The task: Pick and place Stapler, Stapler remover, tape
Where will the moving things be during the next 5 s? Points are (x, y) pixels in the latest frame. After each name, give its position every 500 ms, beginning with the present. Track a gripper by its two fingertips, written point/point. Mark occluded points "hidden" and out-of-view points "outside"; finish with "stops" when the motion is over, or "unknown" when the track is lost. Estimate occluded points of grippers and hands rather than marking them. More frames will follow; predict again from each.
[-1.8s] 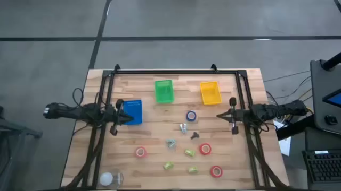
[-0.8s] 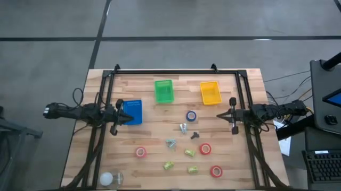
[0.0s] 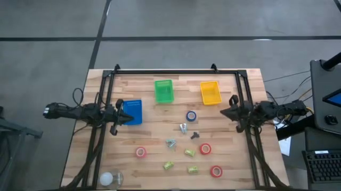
red tape roll: (205, 149) (205, 149) (205, 149) (205, 149) (205, 149) (206, 131) (208, 107) hidden hidden (212, 89) (211, 89)
robot's right gripper: (220, 112)/(220, 112) (210, 117)/(210, 115) (205, 143)/(206, 139) (204, 145)/(207, 141) (206, 146)/(208, 143) (206, 138)/(207, 137) (209, 104)/(210, 103) (211, 89)/(213, 88) (210, 89)/(211, 88) (213, 87)/(215, 86) (213, 89)/(214, 88)

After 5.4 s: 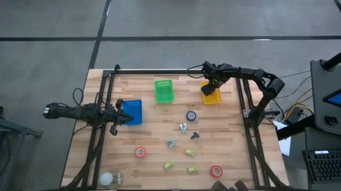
red tape roll: (216, 171) (216, 171) (216, 171) (216, 171) (216, 171) (216, 171) (216, 171) (216, 170) hidden hidden (213, 95)
robot's right gripper: (212, 89)/(214, 87) (213, 89)/(217, 85) (211, 108)/(213, 103) (216, 141)/(216, 135) (215, 162)/(216, 157) (217, 169)/(218, 163) (217, 168)/(218, 163) (217, 165)/(218, 164) (214, 153)/(214, 151) (208, 119)/(209, 118) (214, 91)/(216, 90)

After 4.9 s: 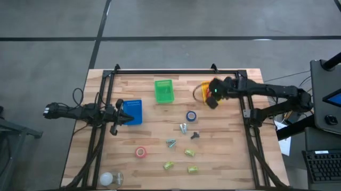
robot's right gripper: (213, 93)/(214, 92) (215, 90)/(216, 89) (214, 94)/(215, 93) (213, 97)/(214, 96) (212, 98)/(213, 96) (210, 95)/(214, 92) (196, 105)/(199, 100) (192, 111)/(194, 106) (191, 113)/(194, 108) (192, 115)/(194, 111) (191, 111)/(192, 111)

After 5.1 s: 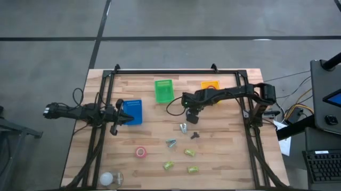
blue tape roll: (191, 114) (198, 99) (205, 97) (211, 95) stops
robot's right gripper: (192, 111)/(192, 110) (201, 96)/(201, 95) (214, 90)/(215, 90) (214, 95)/(214, 94) (213, 96)/(214, 95) (211, 97)/(214, 94) (209, 96)/(214, 93) (199, 121)/(202, 118) (196, 134)/(198, 132) (197, 139)/(199, 137) (196, 138)/(198, 136)

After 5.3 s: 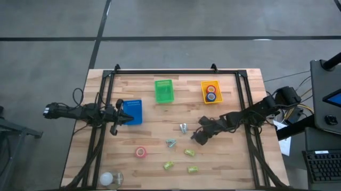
black staple remover: (195, 136) (195, 133) (188, 124) (177, 108) (169, 94) (168, 92) stops
robot's right gripper: (195, 138)/(197, 136) (195, 137)/(196, 136) (188, 130)/(188, 130) (179, 110)/(179, 110) (169, 98)/(169, 98) (168, 96)/(168, 96) (168, 95)/(169, 93) (174, 109)/(176, 106) (185, 123)/(186, 120) (188, 126)/(190, 124) (187, 128)/(189, 126)

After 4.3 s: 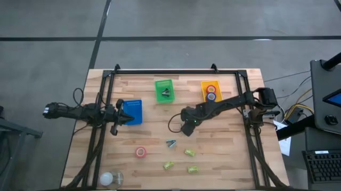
silver staple remover: hidden (183, 128) (183, 128) hidden hidden hidden hidden hidden hidden hidden (168, 95)
robot's right gripper: (189, 126)/(191, 124) (186, 129)/(188, 126) (185, 127)/(187, 125) (184, 125)/(185, 124) (185, 127)/(186, 125) (184, 125)/(184, 125) (175, 110)/(175, 110) (170, 93)/(170, 93) (168, 91)/(168, 91) (167, 93)/(168, 91) (163, 119)/(163, 115)

